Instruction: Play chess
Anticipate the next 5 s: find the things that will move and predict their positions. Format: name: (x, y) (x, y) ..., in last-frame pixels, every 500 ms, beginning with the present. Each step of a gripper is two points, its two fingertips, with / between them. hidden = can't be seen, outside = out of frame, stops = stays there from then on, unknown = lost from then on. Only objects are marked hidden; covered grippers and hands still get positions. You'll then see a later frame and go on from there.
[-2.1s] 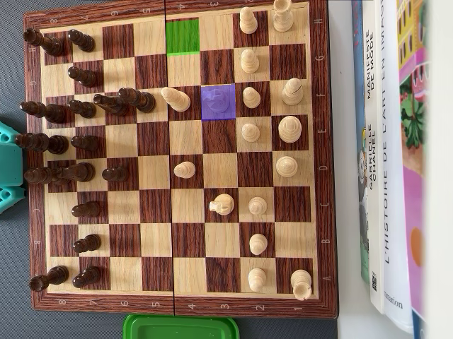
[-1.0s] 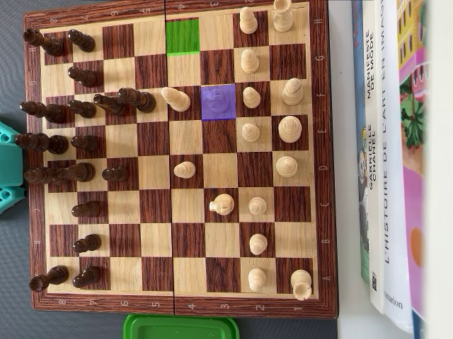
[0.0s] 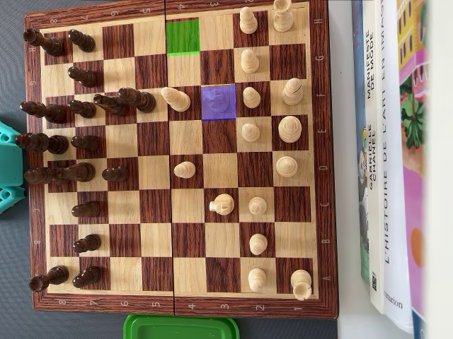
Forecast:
gripper: outside outside outside outside (98, 32)/(100, 53) (154, 79)/(155, 95) (161, 91)/(160, 106) (206, 85)/(205, 98) (217, 88)/(216, 100) (226, 90)/(224, 101) (236, 90)/(235, 101)

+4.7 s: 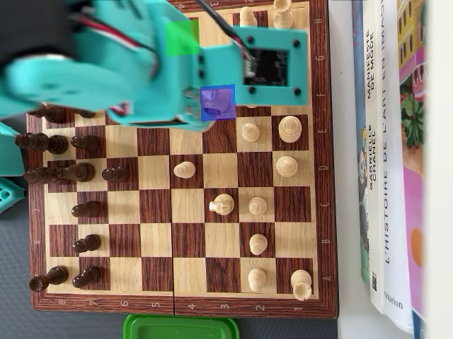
white chess knight: (219, 99) (219, 99) (219, 99) (219, 99) (220, 100) (222, 102) (217, 101) (203, 78) (187, 39) (176, 21) (177, 23)
gripper: (227, 91)/(225, 102) (236, 92)/(235, 103) (236, 92)/(235, 103) (236, 92)/(235, 103) (230, 95)/(229, 106) (230, 95)/(230, 96) (230, 95)/(230, 95) (215, 82)/(215, 82) (195, 17)/(195, 17) (187, 11)/(187, 11) (190, 22)/(190, 22)

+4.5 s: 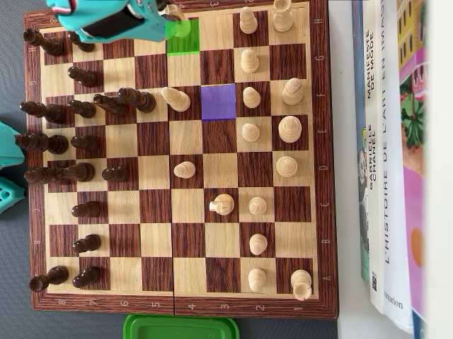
gripper: (187, 11)/(187, 11) (190, 22)/(190, 22) (189, 21)/(190, 23) (187, 18)/(188, 20) (186, 15)/(187, 25) (187, 8)/(188, 18) outside/(194, 5) (186, 69)/(186, 84) (170, 157)/(169, 172) (154, 168)/(153, 184) (124, 151)/(125, 170)

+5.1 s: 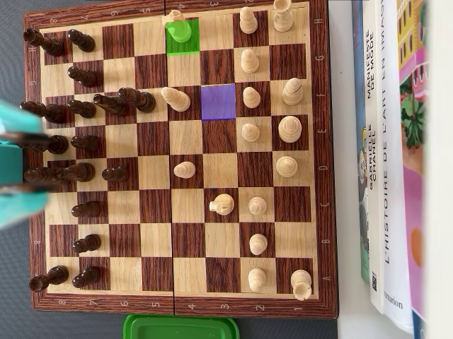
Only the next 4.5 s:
gripper: (111, 149)/(111, 169) outside outside outside outside outside outside outside stops

